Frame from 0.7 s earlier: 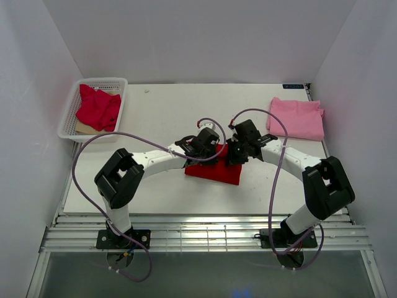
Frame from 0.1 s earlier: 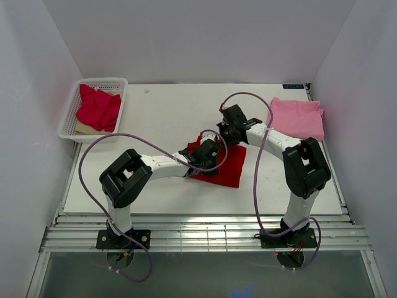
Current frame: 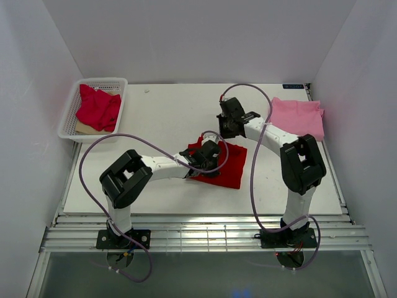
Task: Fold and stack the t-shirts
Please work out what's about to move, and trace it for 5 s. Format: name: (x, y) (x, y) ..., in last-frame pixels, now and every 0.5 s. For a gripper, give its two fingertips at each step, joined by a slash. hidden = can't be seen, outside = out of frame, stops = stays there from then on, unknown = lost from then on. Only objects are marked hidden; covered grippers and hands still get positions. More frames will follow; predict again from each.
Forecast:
folded red t-shirt: (218, 163) (217, 165) (216, 166) (216, 166) (216, 166) (216, 166) (220, 163) (235, 149) (258, 123) (278, 112) (290, 115)
left gripper: (216, 176)/(211, 170) (220, 170)/(218, 160) (222, 167)/(222, 155) (216, 172)/(217, 161) (215, 173)/(216, 162) (215, 173)/(216, 162) (216, 172)/(217, 160) (215, 171)/(215, 159) (210, 173)/(210, 162) (206, 177)/(205, 165) (203, 179)/(202, 167)
right gripper: (223, 137)/(220, 130) (228, 161)/(229, 144) (232, 178)/(236, 154) (231, 176)/(236, 153) (231, 175)/(235, 152) (227, 170)/(231, 151) (230, 164)/(232, 153) (243, 146)/(242, 140) (264, 118)/(262, 112) (282, 106)/(281, 97) (293, 110)/(294, 92)

